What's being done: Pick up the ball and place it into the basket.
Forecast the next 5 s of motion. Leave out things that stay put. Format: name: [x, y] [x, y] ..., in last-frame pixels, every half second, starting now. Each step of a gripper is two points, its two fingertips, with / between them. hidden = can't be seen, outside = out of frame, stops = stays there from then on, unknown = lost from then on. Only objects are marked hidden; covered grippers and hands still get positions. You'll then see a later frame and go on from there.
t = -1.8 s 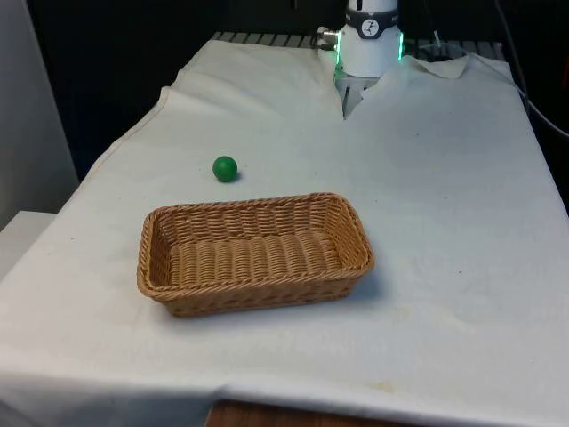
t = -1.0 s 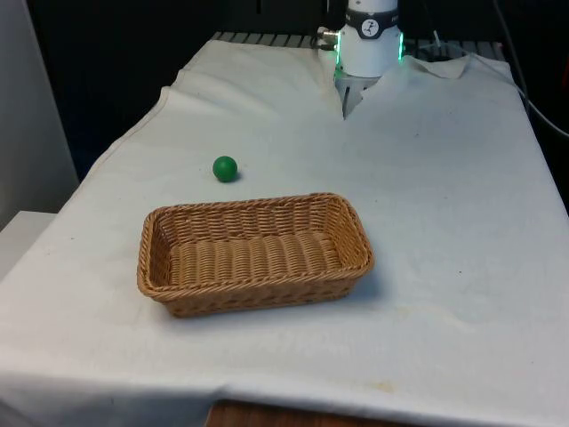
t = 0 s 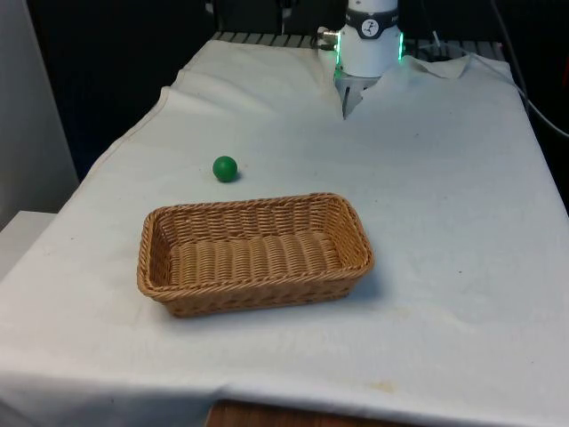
black two-finger gripper: [217, 29]/[280, 33] [205, 50]/[265, 54] [192, 71]/[250, 75] [185, 89]/[240, 92] [185, 102]/[239, 104] [193, 120]/[245, 121] [201, 139]/[253, 140] [202, 151]/[253, 153] [200, 159]/[251, 163] [198, 166]/[249, 172] [198, 169]/[246, 175]

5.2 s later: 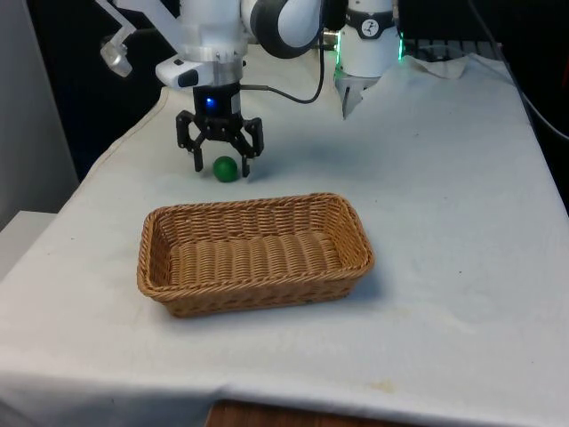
green ball: [225, 169] [224, 169] [223, 157] [230, 137] [237, 116] [253, 91] [276, 80] [298, 93] [321, 106] [325, 154] [325, 199]
black two-finger gripper: [199, 170]/[245, 175] [209, 175]/[236, 180] [209, 164]/[237, 167] [214, 145]/[244, 148] [221, 125]/[252, 127] [236, 101]/[269, 102] [258, 90]/[293, 90] [279, 103]/[316, 104] [300, 117]/[340, 118] [303, 165]/[343, 167] [304, 211]/[342, 213]

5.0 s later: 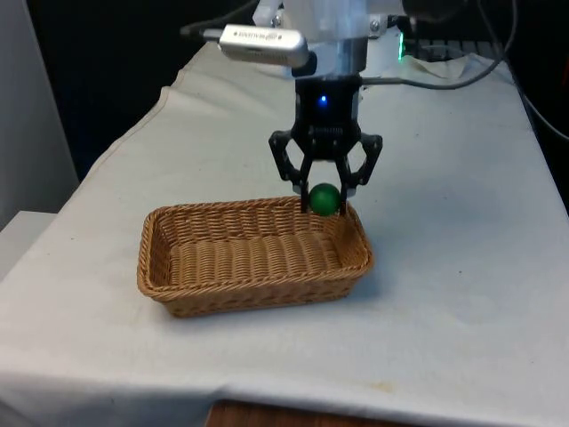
green ball: [325, 199] [322, 230] [314, 254] [316, 254] [313, 254] stops
black two-finger gripper: [304, 211]/[342, 213] [301, 239]/[340, 244] [294, 263]/[333, 268] [290, 262]/[336, 267] [280, 251]/[344, 259] [276, 224]/[349, 231] [275, 190]/[350, 195] [277, 155]/[352, 159] [282, 119]/[356, 121] [287, 87]/[360, 85] [293, 56]/[365, 52]

